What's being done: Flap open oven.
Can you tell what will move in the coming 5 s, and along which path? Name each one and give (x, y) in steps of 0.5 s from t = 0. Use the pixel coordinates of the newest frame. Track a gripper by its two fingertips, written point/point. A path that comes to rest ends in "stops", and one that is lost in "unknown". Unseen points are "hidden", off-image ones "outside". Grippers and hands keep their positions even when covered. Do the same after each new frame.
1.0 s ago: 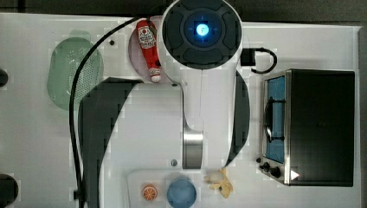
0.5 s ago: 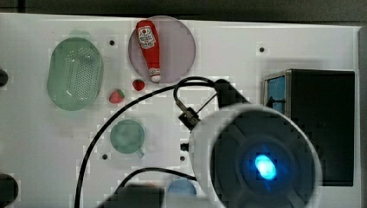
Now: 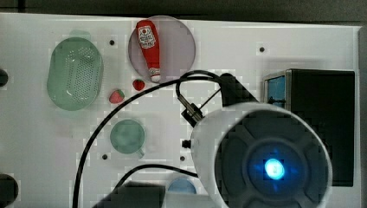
blue oven door with black handle: (275, 120) (275, 120) (275, 120) (275, 120) (275, 120) (275, 120) (273, 119) (263, 119) (252, 118) (247, 118) (245, 118)
gripper: (220, 146)/(203, 127) (230, 140)/(222, 131) (271, 123)/(259, 117) (285, 127)/(276, 125) (292, 128)/(283, 127) (286, 125)/(276, 124) (286, 124)/(276, 124) (267, 119)/(258, 120) (243, 117)/(235, 118) (222, 123)/(216, 123) (217, 114)/(210, 114)

